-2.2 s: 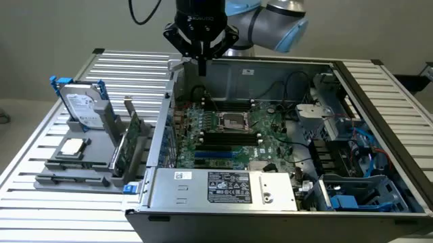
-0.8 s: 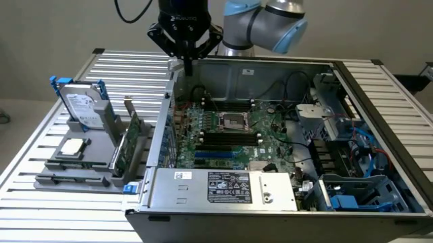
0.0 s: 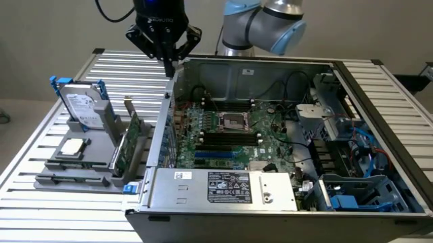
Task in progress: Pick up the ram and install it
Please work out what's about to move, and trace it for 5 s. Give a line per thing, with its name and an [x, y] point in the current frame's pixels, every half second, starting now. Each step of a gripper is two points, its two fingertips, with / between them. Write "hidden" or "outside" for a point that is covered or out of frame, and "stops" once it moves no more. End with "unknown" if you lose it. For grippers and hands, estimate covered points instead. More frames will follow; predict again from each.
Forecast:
gripper: [173, 73]/[172, 73] [161, 75]/[161, 75] [150, 76]/[150, 76] [139, 78]/[138, 78] [127, 81]/[127, 81] [115, 84]/[115, 84] [104, 88]/[104, 88] [96, 92]/[96, 92] [90, 98]/[89, 98] [83, 103]/[82, 103] [76, 107]/[76, 107]

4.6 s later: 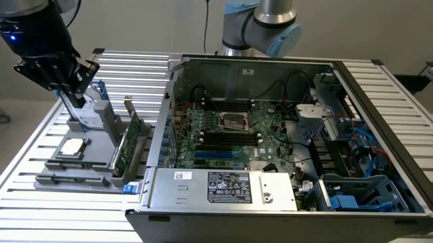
gripper: [81, 104]/[81, 104] [76, 108]/[75, 108] [74, 110]/[74, 110] [73, 111]/[73, 111] [72, 112]/[72, 112] [69, 113]/[69, 113] [63, 116]/[63, 116] [58, 123]/[58, 123] [58, 127]/[57, 127] stops

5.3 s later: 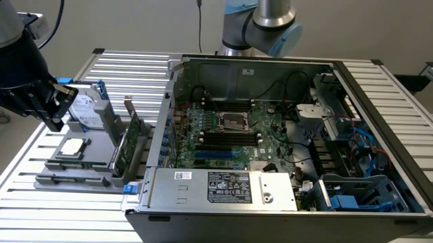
gripper: [58, 128]/[58, 128] [58, 128]/[58, 128] [58, 130]/[58, 130] [59, 131]/[58, 131] [59, 132]/[58, 132] [58, 132]/[58, 133] [58, 134]/[58, 134] [59, 135]/[59, 136] [60, 137]/[59, 138] [60, 139]/[60, 139] [61, 141]/[61, 141]

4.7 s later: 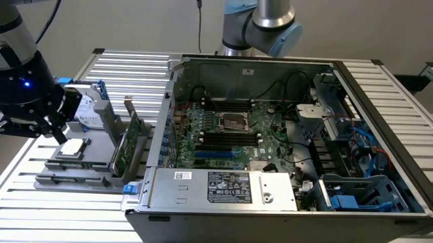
gripper: [61, 140]/[60, 140] [62, 142]/[61, 142] [62, 144]/[62, 144] [63, 146]/[63, 146] [65, 148]/[64, 148] [66, 150]/[65, 150] [66, 151]/[66, 151] [67, 152]/[67, 153] [64, 154]/[64, 154] [65, 152]/[60, 159] [65, 155]/[59, 164]

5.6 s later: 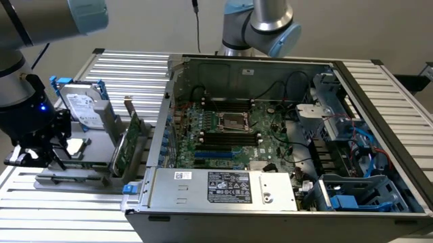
gripper: [64, 159]/[58, 168] [66, 162]/[60, 171] [67, 166]/[61, 174] [69, 169]/[63, 178] [70, 171]/[65, 180] [72, 173]/[67, 182] [73, 173]/[69, 182] [74, 175]/[69, 184] stops

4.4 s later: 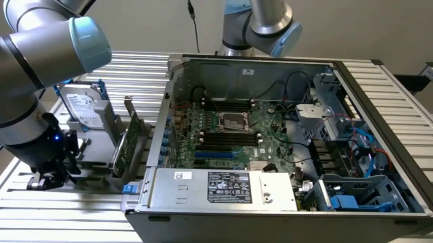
green RAM stick: [71, 180] [71, 179] [70, 178] [70, 177] [70, 176] [66, 171] [62, 165] [58, 159] [54, 153] [61, 149] [68, 146]
gripper: [74, 175]/[70, 184] [74, 176]/[71, 183] [73, 179]/[72, 180] [73, 179]/[72, 180] [71, 177]/[71, 179] [67, 172]/[66, 174] [62, 166]/[61, 168] [58, 160]/[57, 161] [56, 153]/[55, 154] [58, 146]/[57, 148] [65, 143]/[64, 145]

